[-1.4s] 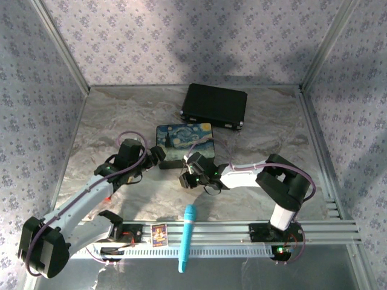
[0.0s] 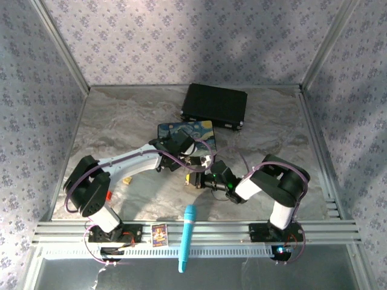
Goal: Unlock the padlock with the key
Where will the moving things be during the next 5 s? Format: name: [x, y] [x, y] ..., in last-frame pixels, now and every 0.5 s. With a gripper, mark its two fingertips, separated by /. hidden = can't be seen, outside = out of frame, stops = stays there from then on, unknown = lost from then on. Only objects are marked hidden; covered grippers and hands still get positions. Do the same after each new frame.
Starry Night painted box: [187, 143] [187, 142] [188, 141] [188, 139] [188, 136] [186, 134] [186, 134] [183, 135] [179, 137] [178, 137] [176, 138]
brass padlock with key: [187, 177] [188, 174] [189, 171] [190, 169] [194, 167] [198, 161] [203, 162] [207, 164] [213, 168] [222, 174] [223, 177]
robot's left gripper: [171, 152]/[176, 160] [173, 155]/[177, 161] [175, 154]/[179, 159] [177, 154]/[180, 158] [180, 154]/[182, 157] [182, 154]/[184, 156] [182, 153]/[183, 156] [178, 150]/[185, 159] [165, 151]/[177, 163] [148, 150]/[162, 160] [145, 148]/[160, 157]
robot's right gripper: [188, 176]/[189, 176] [187, 174]/[188, 174] [188, 170]/[189, 170] [190, 167]/[191, 168] [193, 164]/[193, 165] [197, 156]/[198, 157] [203, 154]/[204, 155] [206, 162]/[207, 163] [210, 168]/[211, 168] [222, 178]/[226, 179] [225, 177]/[237, 179]

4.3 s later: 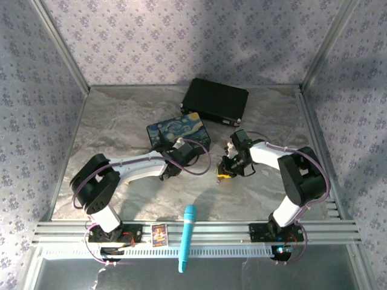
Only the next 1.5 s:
robot's left gripper: [156, 150]/[169, 161] [146, 148]/[161, 158] [138, 148]/[160, 156] [107, 138]/[130, 134]
robot's right gripper: [220, 175]/[221, 176] [224, 179]/[232, 180] [227, 158]/[248, 159] [252, 140]/[274, 141]

